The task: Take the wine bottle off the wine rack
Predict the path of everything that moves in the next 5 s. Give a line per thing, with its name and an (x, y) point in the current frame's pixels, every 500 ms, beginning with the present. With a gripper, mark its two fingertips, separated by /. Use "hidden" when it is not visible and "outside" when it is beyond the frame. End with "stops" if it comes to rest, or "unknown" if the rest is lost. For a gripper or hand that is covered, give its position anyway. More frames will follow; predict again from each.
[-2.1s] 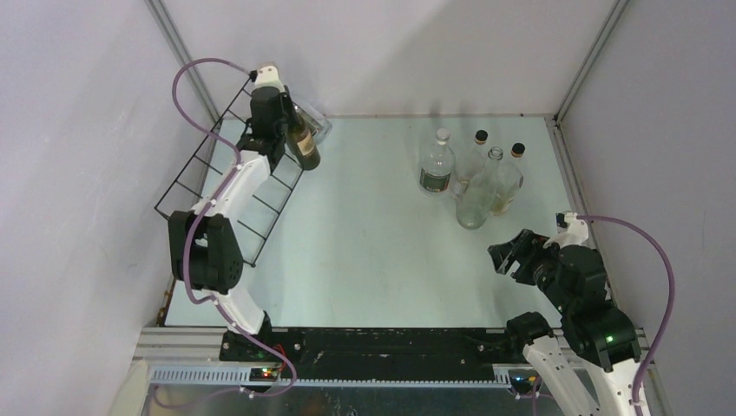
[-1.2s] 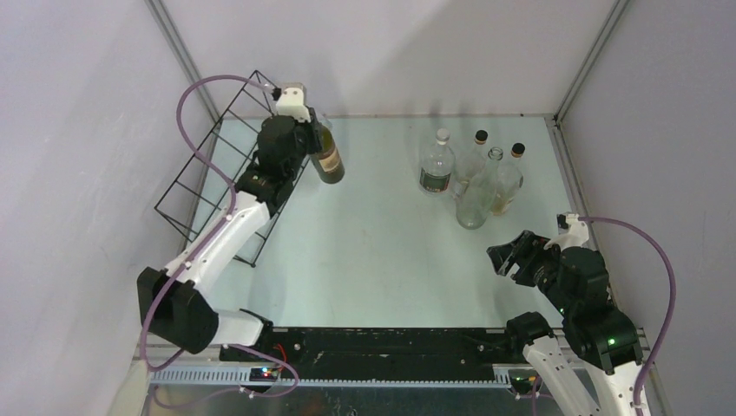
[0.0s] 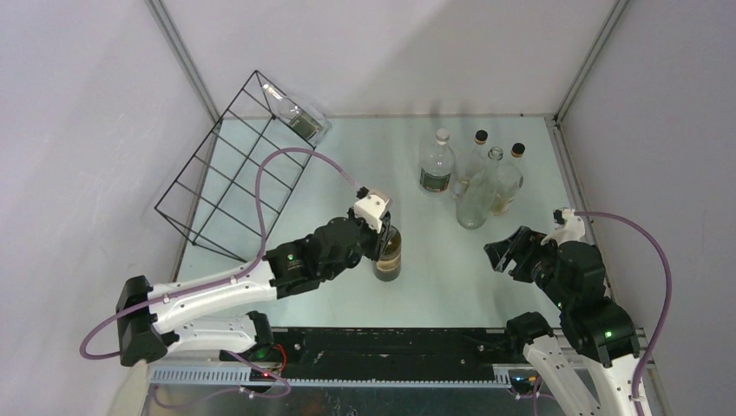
dark green wine bottle: (388, 248) (391, 254) (392, 255) (392, 255) (392, 255) (392, 255) (394, 252) (406, 244) (459, 219) (502, 214) (510, 207)
robot's left gripper: (386, 223)/(394, 229) (385, 226)/(401, 236) (377, 224)/(406, 240) (381, 198)/(415, 217) (301, 170)/(336, 175) (265, 204)/(302, 208) (254, 220)/(291, 223) stops
robot's right gripper: (487, 245)/(510, 251) (486, 245)/(509, 250) (486, 245)/(510, 250) (484, 243)/(509, 248) (448, 241)/(471, 232) (382, 245)/(409, 226) (385, 221)/(401, 213) (401, 209)/(411, 205) (465, 178)/(476, 177) (516, 175)/(528, 178) (524, 166)/(535, 169)

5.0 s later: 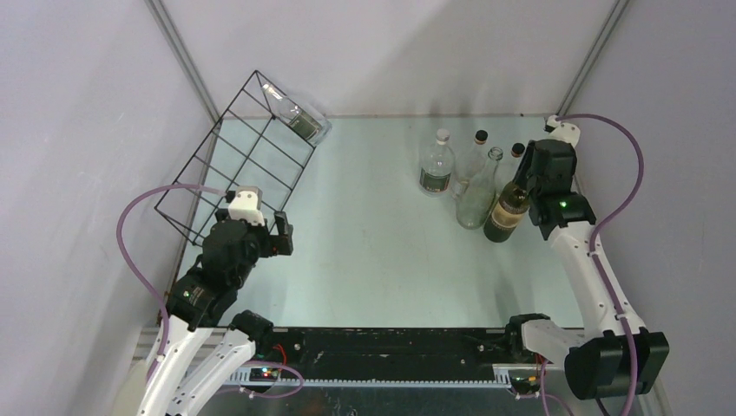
robot's left gripper: (254, 224)/(291, 226) (254, 224)/(291, 226) (255, 224)/(292, 225) (269, 169)/(305, 166) (263, 103)/(294, 91) (268, 91)/(294, 77) (265, 104)/(288, 87) (269, 102)/(288, 86) (270, 103)/(285, 89) (278, 98)/(284, 92) (279, 99)/(285, 93)
robot's right gripper: (525, 167)/(536, 170) (521, 160)/(533, 163) (515, 152)/(539, 158) (548, 136)/(581, 146) (538, 168)/(571, 175) (482, 180)/(512, 177) (474, 187)/(504, 185) (482, 189)/(512, 190) (484, 191)/(514, 192) (483, 194)/(514, 195) (487, 196)/(517, 197)

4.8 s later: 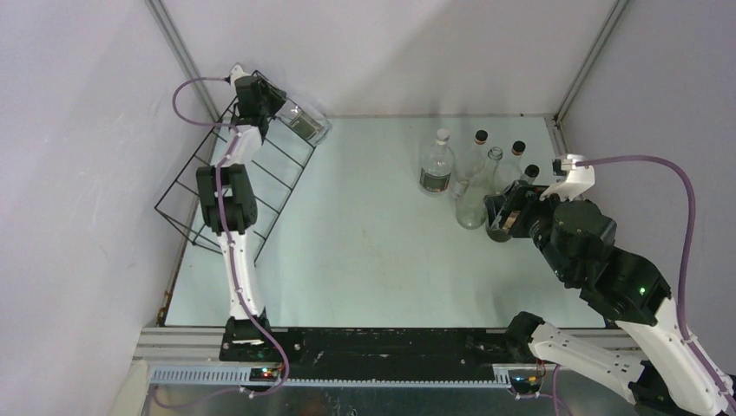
clear bottle with dark label: (299, 116) (308, 119) (324, 127) (338, 145) (352, 183) (367, 231) (370, 243) stops
robot's left gripper: (279, 98)/(285, 92) (287, 97)/(294, 93) (318, 102)/(327, 101) (331, 121)/(341, 122) (346, 154)/(356, 155) (363, 211)/(373, 214) (361, 219)/(381, 226) (349, 199)/(383, 207) (290, 196)/(323, 195) (258, 214)/(295, 214) (249, 227)/(287, 228)
robot's right gripper: (486, 196)/(516, 197) (488, 197)/(518, 198) (496, 205)/(525, 207) (504, 216)/(533, 219) (512, 223)/(540, 224) (497, 229)/(525, 226) (475, 233)/(505, 226) (438, 235)/(468, 224) (376, 242)/(405, 227) (359, 235)/(380, 225) (363, 222)/(376, 217)

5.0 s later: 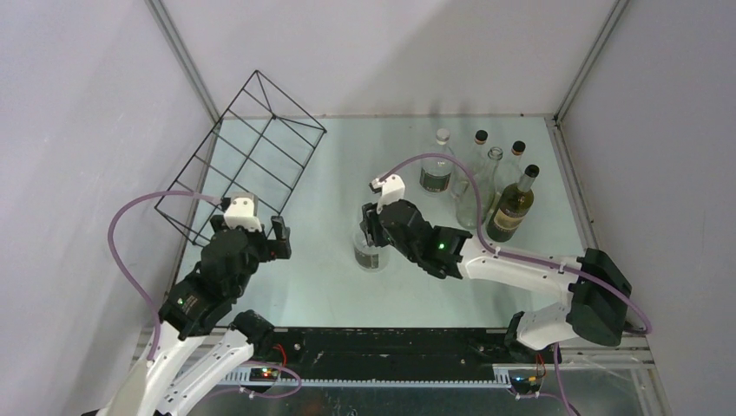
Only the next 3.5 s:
clear bottle with dark label: (370, 242) (391, 229) (428, 209) (440, 196) stops
robot's left gripper: (249, 227)/(287, 228) (250, 227)/(287, 228) (249, 227)/(287, 228) (247, 227)/(285, 228) (248, 228)/(286, 229) (247, 228)/(285, 229) (240, 228)/(278, 226) (234, 229)/(273, 226)
robot's right gripper: (363, 223)/(375, 218) (385, 209)/(396, 204) (433, 183)/(445, 181) (440, 172)/(452, 170) (437, 168)/(453, 165) (436, 156)/(465, 151) (463, 179)/(499, 172) (477, 223)/(512, 221)

